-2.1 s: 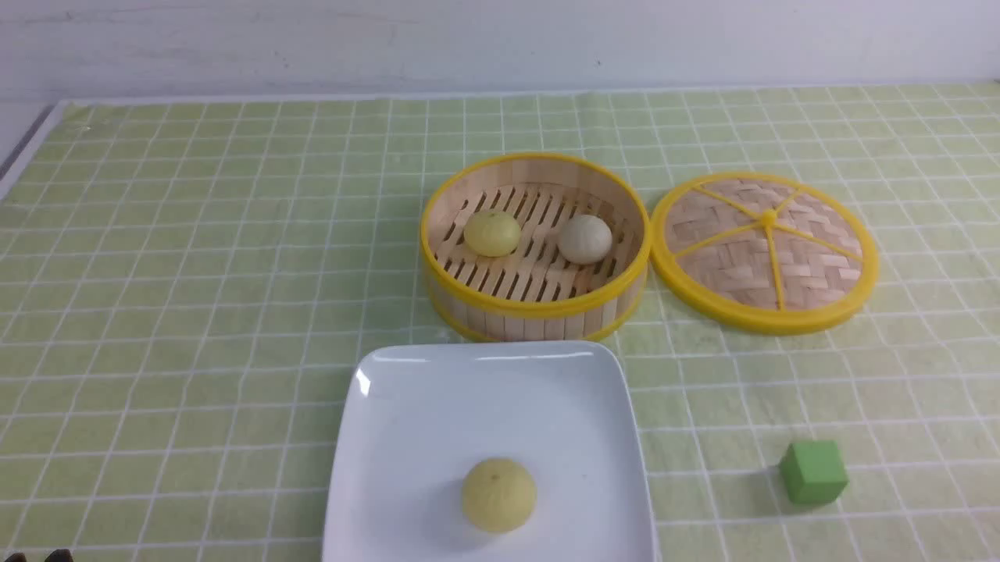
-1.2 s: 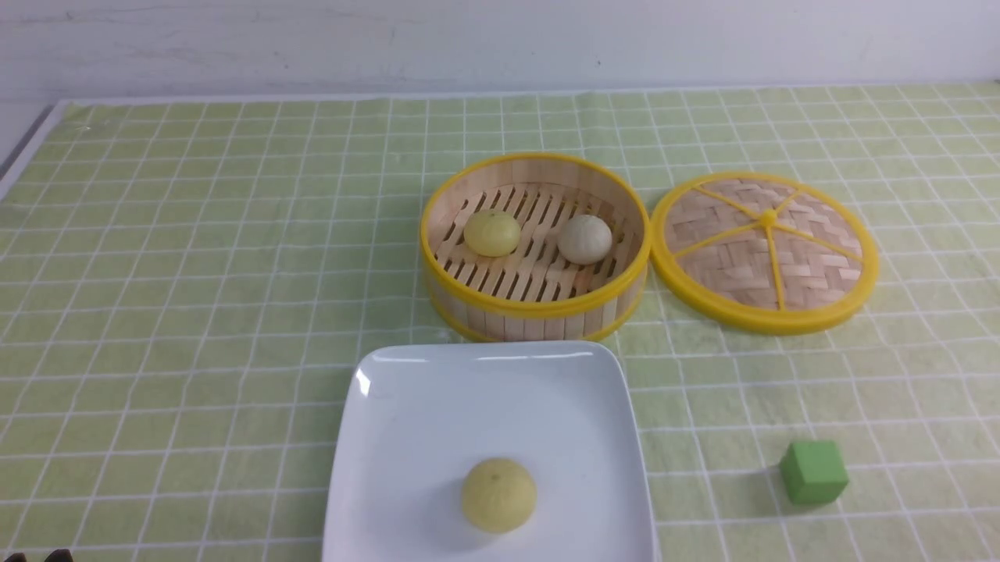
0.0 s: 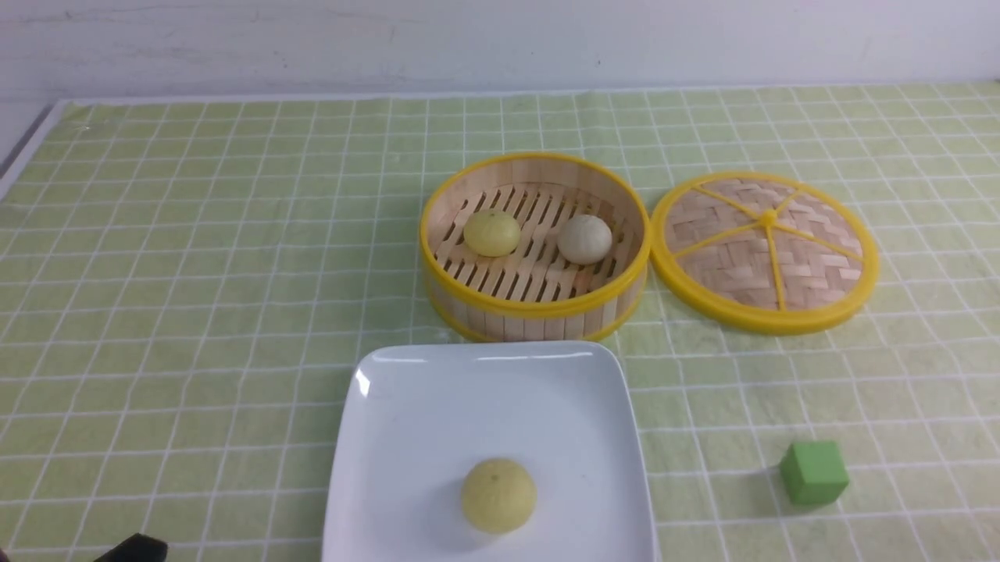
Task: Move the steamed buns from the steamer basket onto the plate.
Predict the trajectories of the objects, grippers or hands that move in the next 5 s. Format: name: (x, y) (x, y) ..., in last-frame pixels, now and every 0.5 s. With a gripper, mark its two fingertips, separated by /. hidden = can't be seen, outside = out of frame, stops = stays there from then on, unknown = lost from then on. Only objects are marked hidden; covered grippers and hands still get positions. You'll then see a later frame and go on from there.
white steamed bun: (584, 239) (584, 239) (584, 239) (584, 239) (575, 269) (538, 397) (539, 420) (541, 443) stops
yellow steamed bun: (492, 233) (492, 233) (492, 233) (492, 233) (492, 233) (492, 233) (492, 233) (492, 233) (495, 237) (453, 243) (390, 290)
robot's left gripper: outside/(143, 552) (83, 455)/(83, 455) (200, 509)/(201, 509) (208, 514)/(210, 513) (206, 512)/(211, 510) (203, 505)/(210, 502) (208, 440)/(218, 437) (376, 267)/(380, 266) (479, 239)/(513, 241) (456, 150)/(459, 150) (392, 380)/(395, 380)
robot's right gripper: outside outside (800, 408)/(802, 408) (586, 229)/(621, 221) (592, 226)/(596, 225) (535, 425)/(542, 421) (587, 347)/(631, 324) (845, 396)/(845, 396) (886, 479)/(887, 478) (873, 472)/(875, 470) (863, 451)/(867, 449)

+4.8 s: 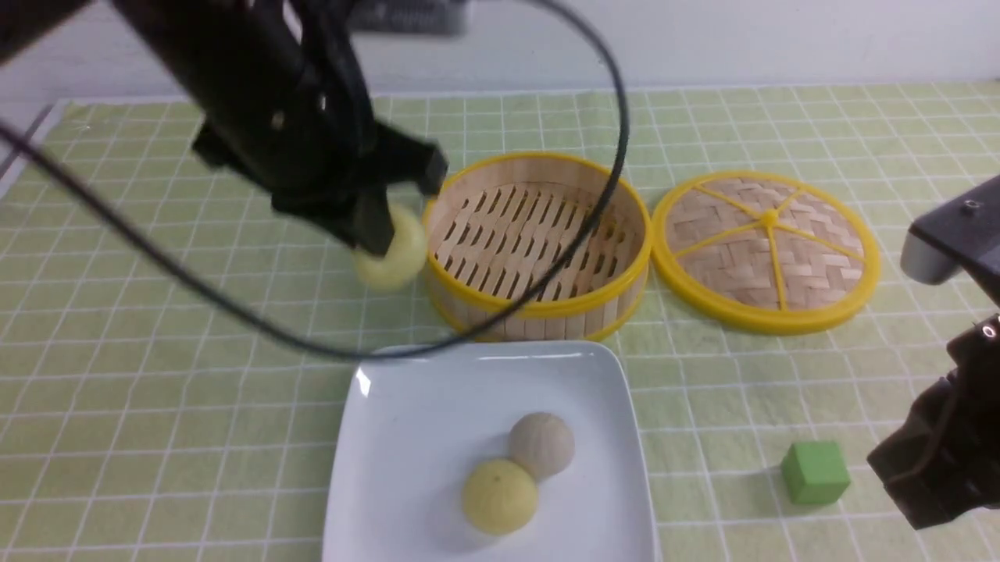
yellow steamed bun: (387, 250) (394, 350) (400, 450) stops
robot's left gripper: (378, 246)/(381, 246) (386, 446)/(408, 446) (372, 411)/(445, 413) (381, 416)/(432, 417) (391, 397)/(430, 398) (369, 349)/(388, 351) (167, 450)/(167, 450) (197, 473)/(198, 474) (94, 512)/(94, 512) outside outside
robot's right gripper: (879, 470)/(882, 468) (911, 451)/(916, 448) outside outside outside outside outside outside stops

